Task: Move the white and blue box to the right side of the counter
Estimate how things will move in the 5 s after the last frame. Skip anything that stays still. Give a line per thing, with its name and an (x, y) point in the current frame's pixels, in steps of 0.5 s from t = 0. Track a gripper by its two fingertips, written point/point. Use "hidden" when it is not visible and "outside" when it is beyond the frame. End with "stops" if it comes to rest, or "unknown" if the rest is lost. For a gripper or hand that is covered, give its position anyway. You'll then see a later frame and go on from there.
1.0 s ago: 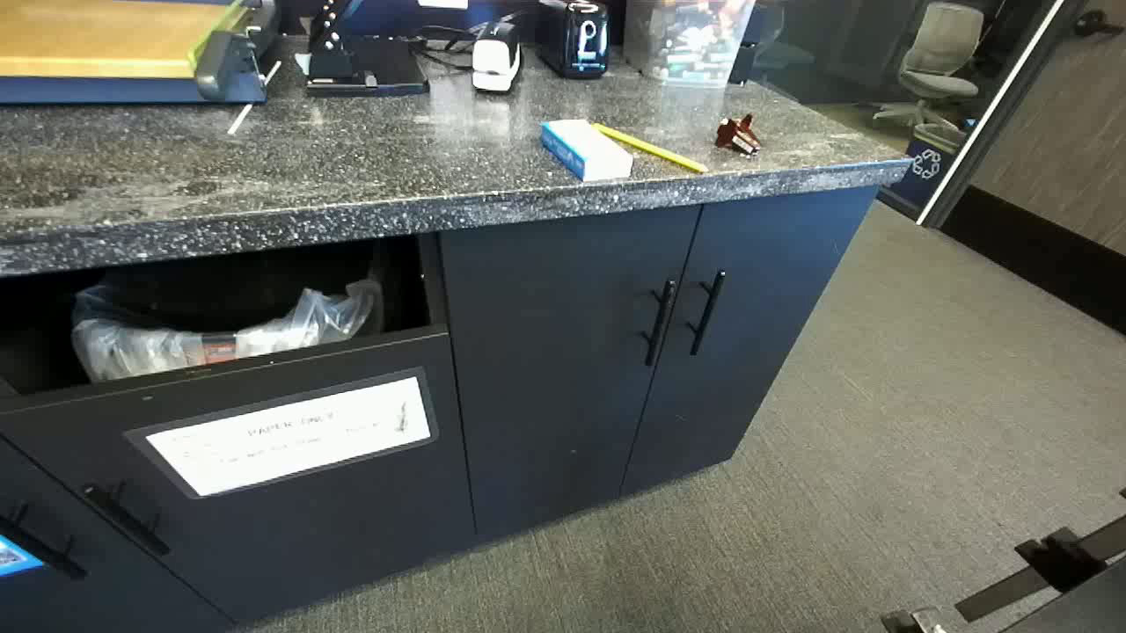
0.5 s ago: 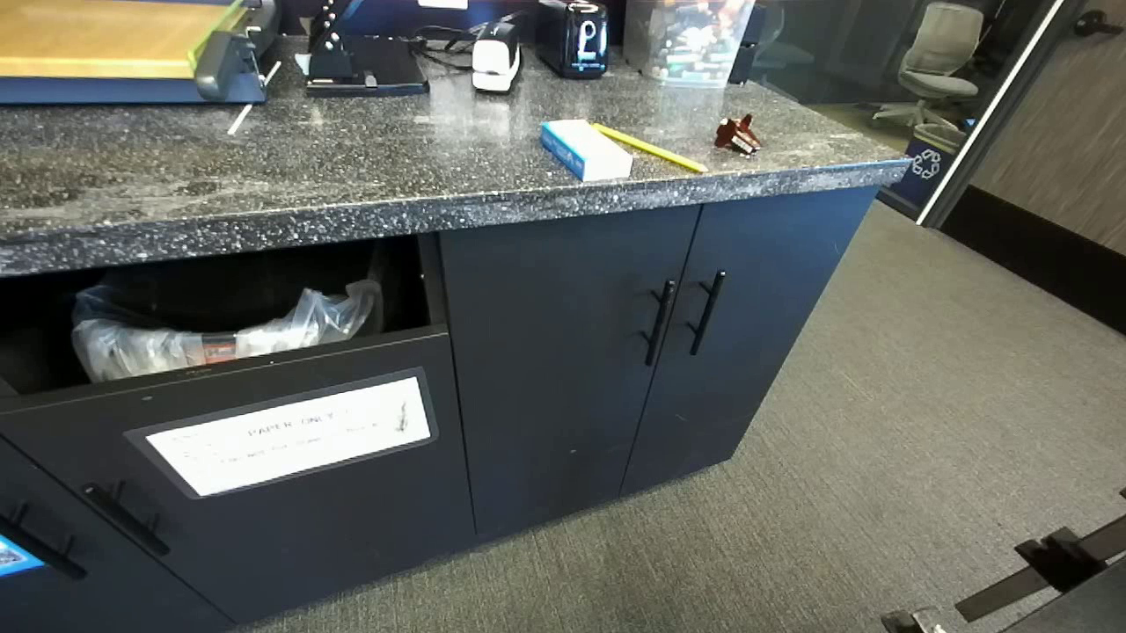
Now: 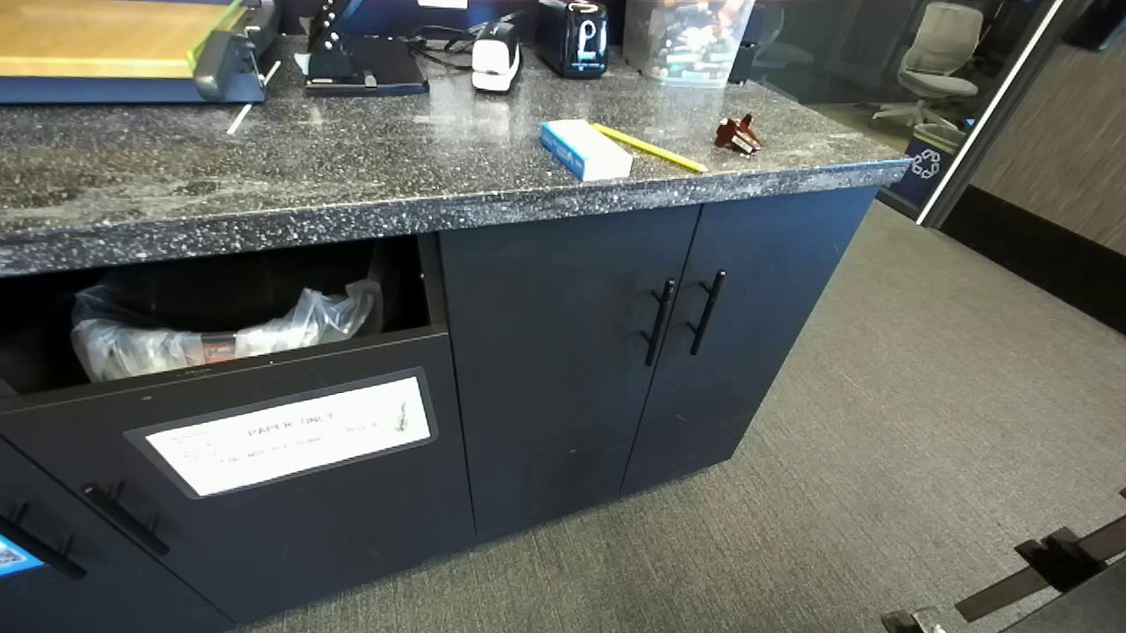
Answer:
white and blue box: (586, 149) (586, 149) (586, 149) (586, 149) hidden hidden hidden (885, 76) (860, 103) (840, 134) (828, 136)
black robot gripper: outside outside (591, 139)/(676, 146) (564, 160)/(646, 160) outside outside outside (866, 88)/(918, 79) (839, 116)/(892, 108) (820, 147)/(870, 140) (808, 146)/(858, 143)

